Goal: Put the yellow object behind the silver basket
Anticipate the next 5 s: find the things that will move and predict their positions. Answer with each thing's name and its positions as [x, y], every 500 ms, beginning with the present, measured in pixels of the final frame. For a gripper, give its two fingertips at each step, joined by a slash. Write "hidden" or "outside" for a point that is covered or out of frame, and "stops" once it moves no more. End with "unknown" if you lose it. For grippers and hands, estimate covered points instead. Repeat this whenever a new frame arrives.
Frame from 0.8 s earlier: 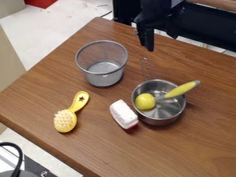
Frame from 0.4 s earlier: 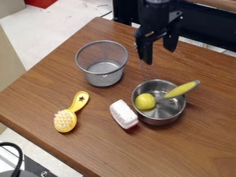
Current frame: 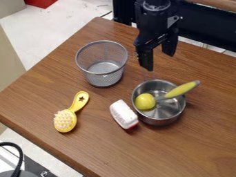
yellow utensil with gray stem: [165, 96] [165, 96] [165, 96] [165, 96] [165, 96] [165, 97] [162, 95] [165, 79] [161, 58] [148, 31] [132, 32]
small steel pan: [159, 101] [159, 101] [159, 101] [159, 101] [158, 101] [158, 101] [154, 101] [152, 100] stops
black robot gripper: [149, 70]/[170, 55] [168, 82]/[179, 68] [187, 95]/[190, 81] [189, 101]/[191, 85] [190, 104]/[192, 89] [191, 101]/[192, 91] [188, 98]/[189, 89] [194, 84]/[196, 76] [191, 65]/[194, 58] [174, 38]/[178, 32] [153, 39]/[157, 33]

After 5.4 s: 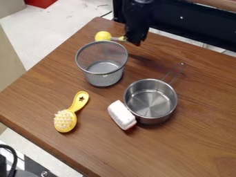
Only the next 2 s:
yellow utensil with gray stem: [118, 39] [123, 45] [125, 51] [124, 55] [124, 57]
black robot gripper: [135, 45]/[140, 40] [139, 53]/[143, 48] [141, 60]/[145, 56] [140, 64]/[150, 56] [143, 62]/[158, 50]

